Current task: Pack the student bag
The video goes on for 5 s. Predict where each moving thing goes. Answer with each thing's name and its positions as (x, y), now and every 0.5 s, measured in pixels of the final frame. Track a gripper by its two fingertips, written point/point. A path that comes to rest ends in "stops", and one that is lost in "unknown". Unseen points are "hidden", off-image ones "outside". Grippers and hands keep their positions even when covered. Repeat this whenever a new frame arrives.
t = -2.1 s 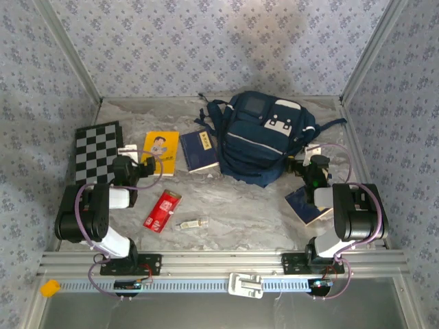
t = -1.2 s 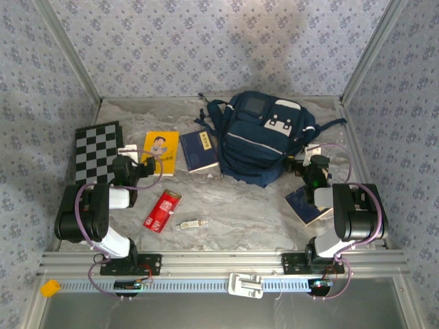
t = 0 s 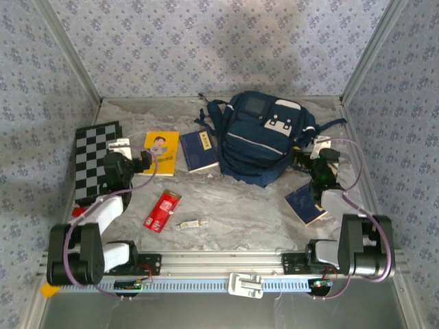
robot's left gripper: (120, 152)/(144, 149) (119, 153)/(139, 143) (147, 162)/(165, 152) (178, 171)/(197, 165) (189, 170)/(209, 165) (192, 165)/(212, 161) (199, 168)/(219, 163) (220, 172)/(239, 168) (228, 172)/(247, 168) (233, 155)/(252, 152) (219, 133)/(240, 133)
robot's right gripper: (297, 148)/(322, 150) (309, 146)/(329, 158) (281, 163)/(300, 175) (269, 169)/(287, 180) (271, 163)/(277, 167) (255, 175)/(261, 179) (279, 158)/(294, 170) (287, 152)/(300, 164) (294, 151)/(296, 153) (300, 156)/(300, 156) (296, 160)/(296, 160)

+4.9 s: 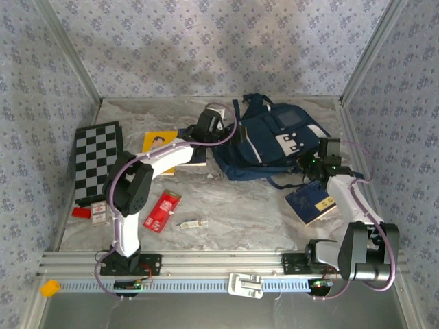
robot's left gripper: (223, 133)/(243, 132) (240, 163)/(257, 169) (265, 189)/(277, 197) (268, 175)/(279, 184) (262, 168)/(274, 175) (264, 168)/(270, 171) (267, 169)/(269, 170) (267, 171)/(267, 171) (265, 172)/(265, 172) (268, 173)/(276, 179) (273, 167)/(277, 169)
robot's right gripper: (298, 160)/(298, 160) (293, 160)/(293, 161) (292, 164)/(292, 164) (292, 165)/(292, 165) (285, 164)/(285, 164) (285, 164)/(285, 164) (285, 164)/(285, 165) (285, 165)/(285, 165) (287, 164)/(287, 164) stops

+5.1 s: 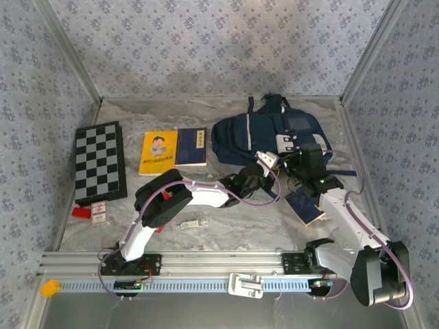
navy blue backpack: (270, 138) (269, 137) (269, 137) (266, 136) (261, 136) (261, 136) (262, 136) (265, 137) (266, 139) stops
robot's left gripper: (275, 167)/(276, 168) (269, 168)/(269, 169) (261, 169)/(261, 169) (267, 175)/(267, 175) (267, 175)/(267, 175) (267, 175)/(267, 176) (268, 176)/(268, 176) (253, 178)/(253, 178) (270, 181)/(271, 181) (272, 180)/(272, 181) (265, 182)/(265, 182)
robot's right gripper: (285, 161)/(285, 161) (286, 162)/(286, 162) (292, 162)/(292, 162) (296, 152)/(296, 152) (293, 143)/(300, 156) (274, 163)/(282, 178) (276, 165)/(277, 167) (293, 161)/(293, 161) (294, 142)/(303, 154) (276, 166)/(286, 178) (282, 172)/(282, 173)

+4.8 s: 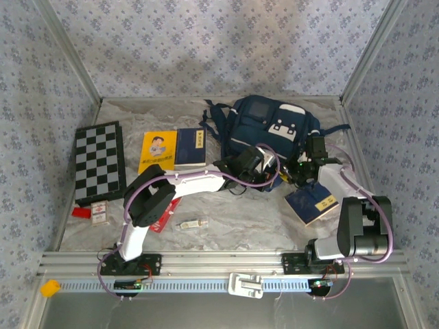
robot's left gripper: (271, 181)/(271, 181) (241, 174)/(241, 174) (251, 174)/(251, 174) (257, 177)/(257, 177) (257, 179)/(257, 179) (232, 163)/(232, 163) (221, 144)/(221, 144) (216, 142)/(222, 142) (176, 146)/(189, 145) (141, 155)/(156, 149) (139, 161)/(154, 154)
robot's right gripper: (278, 171)/(281, 174) (292, 166)/(293, 166) (285, 157)/(297, 169) (268, 165)/(279, 179) (271, 171)/(271, 172) (277, 168)/(277, 168) (279, 173)/(279, 173) (270, 169)/(275, 175) (237, 164)/(253, 171) (203, 169)/(219, 171) (206, 166)/(223, 168)

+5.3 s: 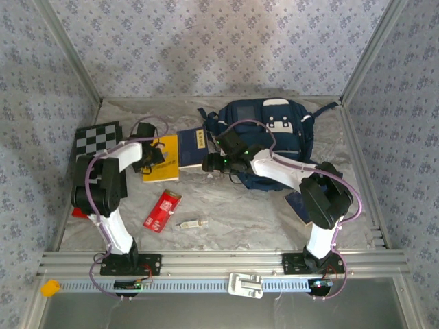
yellow book with cartoon cover: (160, 158) (163, 168) (164, 173) (164, 173) (164, 173) (163, 172) (163, 171) (166, 166) (182, 148) (188, 139) (188, 135)
red flat stationery pack: (163, 211) (162, 214) (161, 219) stops
robot's left gripper: (142, 168)/(157, 161) (140, 186)/(156, 179) (145, 190)/(158, 181) (148, 192)/(159, 184) (149, 193)/(158, 185) (148, 193)/(158, 186) (148, 193)/(158, 186) (133, 179)/(145, 169) (140, 164)/(149, 151) (166, 160)/(173, 147) (173, 152)/(176, 142)
robot's right gripper: (207, 166)/(223, 168) (196, 178)/(209, 179) (181, 177)/(193, 179) (172, 177)/(185, 178) (171, 178)/(183, 179) (171, 176)/(180, 177) (173, 176)/(177, 176) (170, 169)/(170, 169) (185, 146)/(185, 146) (199, 145)/(199, 145) (200, 141)/(200, 141)

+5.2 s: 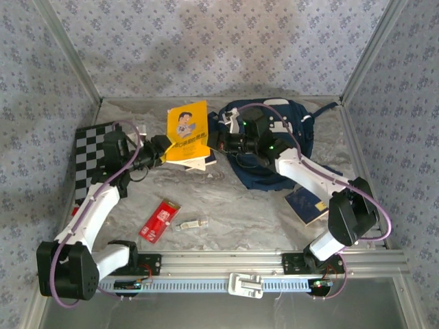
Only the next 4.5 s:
yellow book with cartoon cover: (188, 134) (189, 131) (198, 132) (203, 129) (205, 129) (235, 137) (282, 150) (296, 154) (302, 156) (308, 158)
robot's left gripper: (173, 149)/(175, 142) (176, 145)/(177, 144) (186, 141)/(187, 139) (189, 140)/(190, 139) (191, 141)/(192, 140) (191, 147)/(198, 144) (227, 154)/(236, 162) (255, 152)/(262, 166) (263, 152)/(269, 166) (264, 159)/(265, 160)
robot's right gripper: (204, 142)/(204, 142) (205, 142)/(206, 143) (205, 147)/(217, 157) (210, 136)/(216, 144) (216, 142)/(217, 143) (237, 149)/(239, 150) (286, 159)/(287, 161) (308, 168)/(310, 169) stops

